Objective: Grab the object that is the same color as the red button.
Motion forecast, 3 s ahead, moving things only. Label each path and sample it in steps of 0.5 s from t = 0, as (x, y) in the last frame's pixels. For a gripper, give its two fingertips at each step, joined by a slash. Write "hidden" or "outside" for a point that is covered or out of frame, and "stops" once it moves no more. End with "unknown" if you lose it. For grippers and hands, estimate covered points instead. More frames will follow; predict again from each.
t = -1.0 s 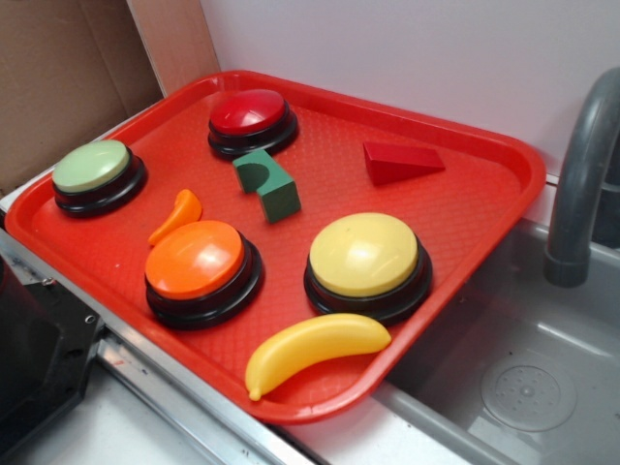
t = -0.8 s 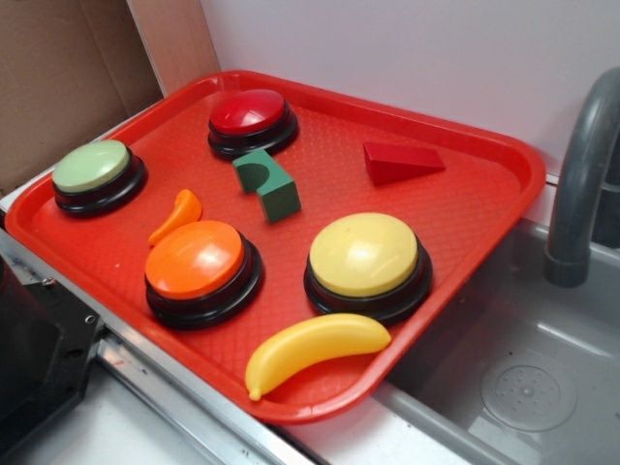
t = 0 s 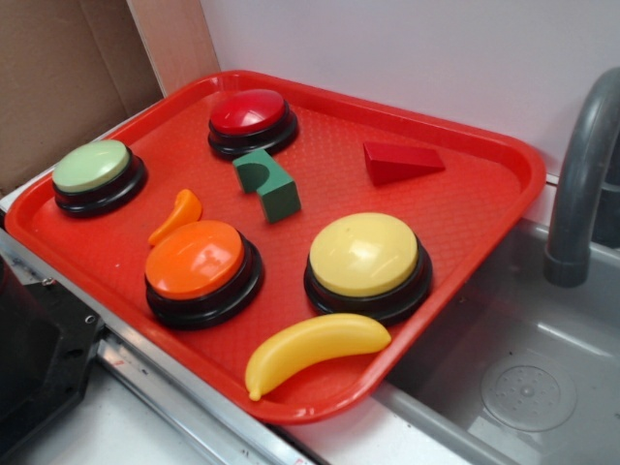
red wedge block: (399, 162) (399, 162) (399, 162) (399, 162) (399, 162) (384, 150) (310, 91)
robot's right gripper: outside outside (337, 77)/(376, 109) (356, 122)/(394, 153) (356, 154)/(394, 188) (361, 165)/(391, 192) (284, 124)/(322, 148)

